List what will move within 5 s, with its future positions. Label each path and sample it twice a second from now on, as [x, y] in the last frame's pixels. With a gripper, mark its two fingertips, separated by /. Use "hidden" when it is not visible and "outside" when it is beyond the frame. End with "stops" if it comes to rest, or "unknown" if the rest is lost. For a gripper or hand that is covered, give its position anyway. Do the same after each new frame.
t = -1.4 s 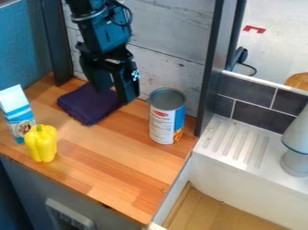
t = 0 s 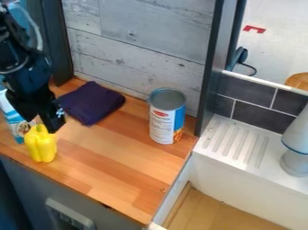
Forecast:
yellow bell pepper: [41, 143] [41, 143] [41, 143] [41, 143] [51, 147] [75, 166] [97, 181] [113, 184] [126, 182] [129, 180] [130, 177]
black robot gripper: [28, 121]/[53, 133] [27, 124]/[50, 134] [26, 127]/[46, 135] [33, 130]/[42, 134] [38, 130]/[44, 133] [67, 150]/[79, 152] [90, 167]/[107, 170] [106, 171]/[124, 178] [120, 170]/[140, 179] [122, 174]/[142, 182] [120, 170]/[135, 176]

